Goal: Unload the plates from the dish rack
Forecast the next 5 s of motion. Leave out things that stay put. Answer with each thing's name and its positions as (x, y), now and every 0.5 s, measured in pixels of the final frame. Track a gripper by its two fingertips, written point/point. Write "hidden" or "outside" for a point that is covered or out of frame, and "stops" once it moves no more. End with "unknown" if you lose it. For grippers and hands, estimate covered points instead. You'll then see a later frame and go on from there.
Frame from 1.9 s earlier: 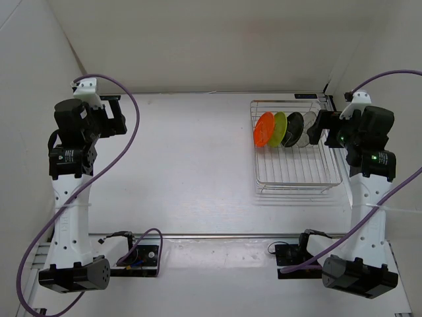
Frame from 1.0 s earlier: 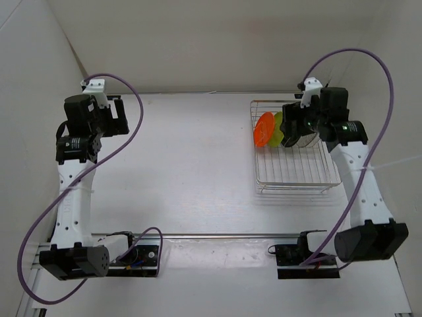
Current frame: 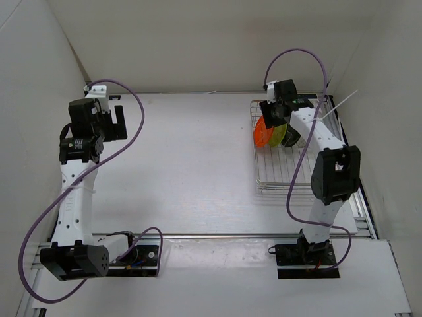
orange plate: (264, 129) (264, 129) (266, 129) (273, 106) (260, 111) (247, 118) (246, 118) (233, 119) (217, 137) (213, 143) (213, 143)
robot's left gripper: (97, 129)/(122, 127) (96, 128)/(122, 127) (96, 129)/(122, 127) (113, 108)/(137, 109) (200, 109)/(213, 114) (225, 103)/(233, 109) (234, 114)/(235, 115) (219, 116)/(219, 116) (201, 142)/(201, 142) (198, 143)/(202, 143) (180, 131)/(195, 131)
robot's right gripper: (267, 125)/(279, 122) (272, 122)/(274, 121) (275, 119)/(275, 119) (286, 96)/(287, 96) (271, 100)/(271, 100) (263, 106)/(263, 106) (263, 107)/(263, 107) (255, 114)/(276, 107) (261, 116)/(284, 110) (261, 118)/(284, 112) (269, 124)/(287, 117)

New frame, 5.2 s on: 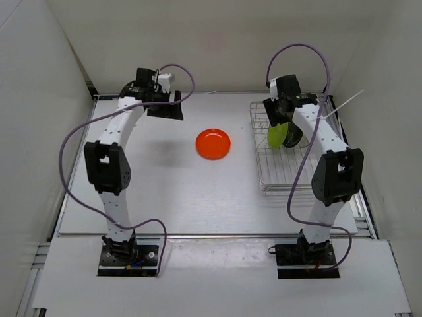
green plate: (278, 131) (278, 131) (278, 131) (282, 126) (286, 113) (273, 110) (250, 124) (244, 123) (222, 120) (207, 133) (208, 132)
robot's left gripper: (166, 117)/(183, 119) (157, 115)/(176, 119) (157, 116)/(176, 119) (158, 116)/(177, 119) (163, 101)/(182, 106) (211, 105)/(223, 112) (229, 113)/(238, 120) (235, 117)/(236, 118) (203, 112)/(203, 112) (194, 130)/(194, 130) (196, 128)/(196, 128)
robot's right gripper: (275, 123)/(287, 118) (281, 119)/(290, 116) (286, 120)/(287, 119) (290, 119)/(291, 119) (306, 100)/(306, 100) (280, 101)/(280, 101) (264, 110)/(264, 110) (262, 114)/(266, 112) (259, 117)/(280, 110) stops

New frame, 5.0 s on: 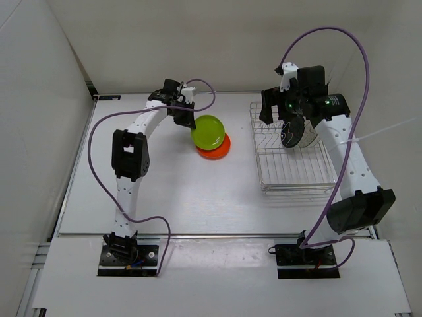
green plate: (208, 132) (211, 137) (213, 142) stops
black plate: (293, 130) (293, 130) (293, 130) (293, 130) (293, 130) (294, 129) (302, 125) (303, 111) (258, 132) (254, 135) (240, 138)
robot's left gripper: (195, 128)/(196, 128) (197, 130)/(201, 130) (189, 128)/(205, 131) (172, 105)/(191, 112) (168, 110)/(187, 117) (165, 111)/(185, 117) (166, 111)/(185, 117) (180, 104)/(198, 111) (233, 115)/(245, 128) (238, 121)/(243, 125) (232, 129)/(232, 129)
robot's right gripper: (261, 117)/(283, 110) (262, 118)/(284, 111) (272, 117)/(295, 110) (293, 124)/(312, 118) (300, 123)/(308, 121) (305, 122)/(305, 122) (311, 121)/(311, 121) (327, 102)/(327, 102) (272, 123)/(272, 123) (266, 125)/(266, 125) (259, 131)/(276, 121)

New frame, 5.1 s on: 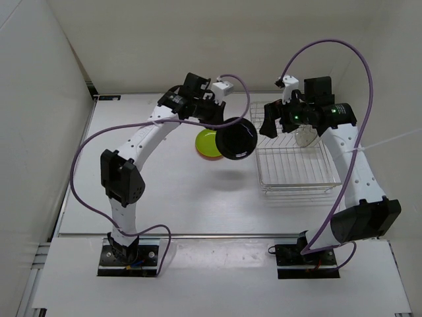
black plate: (236, 138) (213, 126) (211, 133) (211, 136) (212, 139) stops
robot's left gripper: (224, 128)/(224, 128) (202, 123)/(202, 123) (200, 127)/(200, 127) (198, 127)/(202, 128) (190, 130)/(205, 133) (163, 105)/(183, 112) (154, 121)/(175, 128) (154, 120)/(175, 127) (155, 122)/(176, 129) (157, 122)/(177, 129) (158, 125)/(178, 132)
robot's right gripper: (260, 131)/(279, 122) (265, 132)/(285, 124) (265, 134)/(285, 125) (265, 134)/(286, 125) (269, 133)/(290, 125) (302, 130)/(324, 125) (309, 123)/(324, 120) (310, 126)/(321, 123) (315, 125)/(320, 124) (320, 125)/(320, 125) (322, 125)/(322, 125)

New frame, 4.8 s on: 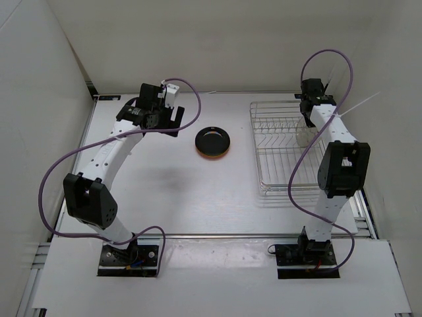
smoky transparent plate: (307, 130) (312, 123) (292, 119) (260, 123) (255, 127) (252, 126) (241, 139) (204, 145) (172, 143) (177, 146) (204, 168)
robot's left gripper: (157, 124)/(178, 131) (158, 125)/(178, 132) (166, 120)/(185, 127) (218, 110)/(231, 121) (228, 117)/(238, 125) (235, 121)/(235, 121) (226, 130)/(226, 130) (186, 142)/(186, 142) (157, 148)/(157, 148) (163, 150)/(163, 149) (191, 164)/(191, 164)
robot's right gripper: (321, 125)/(321, 125) (325, 118)/(325, 118) (334, 97)/(334, 97) (279, 116)/(279, 116) (272, 120)/(272, 120) (271, 122)/(271, 122) (263, 128)/(283, 119) (271, 125)/(294, 118) stops

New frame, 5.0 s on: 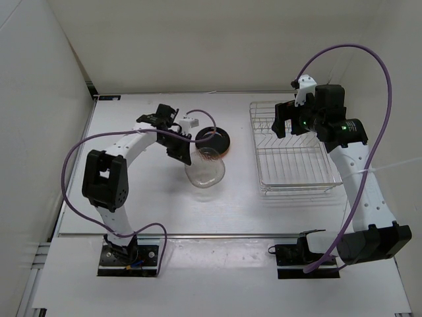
smoky transparent plate: (204, 168) (218, 188) stops
robot's left gripper: (191, 164)/(191, 164) (206, 180)/(206, 180) (207, 180)/(207, 180) (204, 174)/(207, 176) (201, 166)/(208, 171) (174, 129)/(192, 142) (162, 135)/(182, 142) (162, 133)/(182, 141) stops
robot's right gripper: (273, 127)/(296, 119) (273, 127)/(296, 119) (273, 126)/(296, 119) (273, 127)/(296, 119) (276, 127)/(300, 119) (302, 124)/(325, 118) (316, 108)/(334, 102) (318, 122)/(333, 117) (321, 127)/(328, 124) (326, 124)/(326, 124) (328, 125)/(328, 125)

